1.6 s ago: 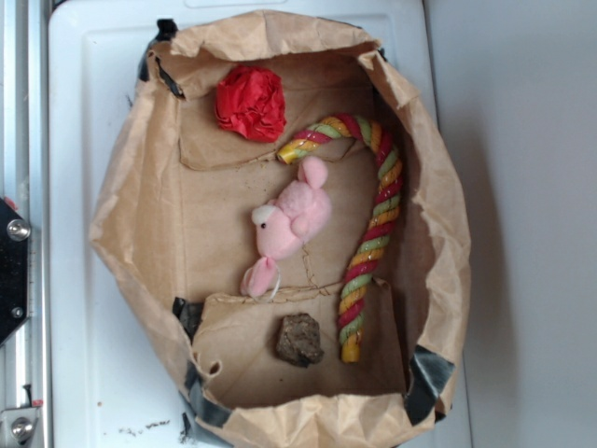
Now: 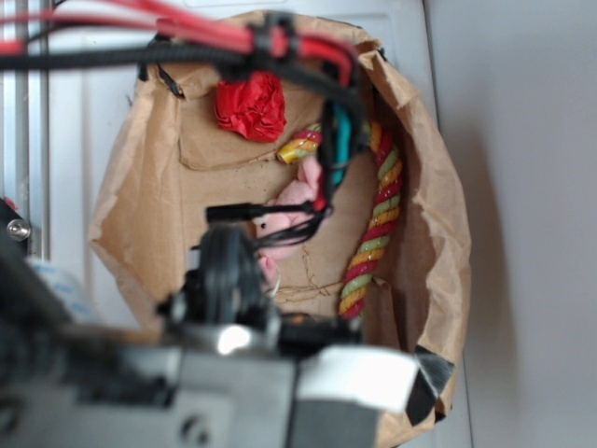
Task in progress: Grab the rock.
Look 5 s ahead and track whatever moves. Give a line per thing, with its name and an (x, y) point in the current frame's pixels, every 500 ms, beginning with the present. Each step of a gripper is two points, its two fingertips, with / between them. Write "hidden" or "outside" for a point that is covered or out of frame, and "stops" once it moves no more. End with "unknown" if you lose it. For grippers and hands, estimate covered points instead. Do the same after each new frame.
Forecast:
black robot gripper: (215, 313)/(215, 429) (257, 282)/(256, 401) (298, 252)/(297, 373) (300, 238)/(298, 358) (300, 238)/(297, 355) (300, 238)/(296, 357) (299, 238)/(295, 359) (301, 238)/(298, 359) (306, 238)/(302, 359) (326, 217)/(318, 338) (336, 177)/(324, 303)

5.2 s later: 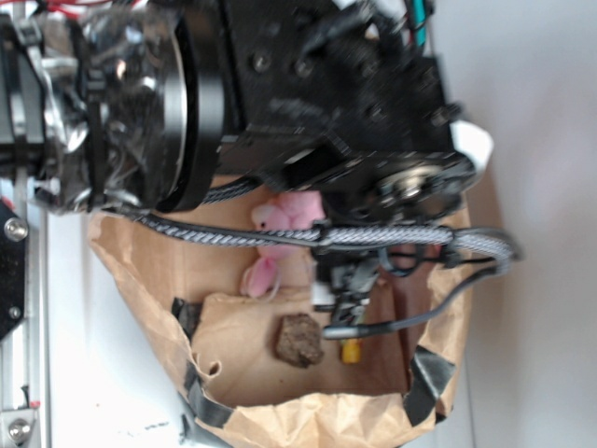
brown rock: (298, 340) (298, 340) (298, 340) hidden hidden hidden hidden hidden hidden hidden (312, 200)
black robot gripper: (340, 159)/(328, 285) (249, 204)/(234, 324) (234, 218)/(215, 336) (243, 241)/(222, 353) (266, 269)/(248, 373) (289, 298)/(273, 393) (300, 308)/(284, 382) (304, 312)/(290, 360) (303, 292)/(288, 341) (310, 266)/(299, 315) (316, 212)/(312, 261)

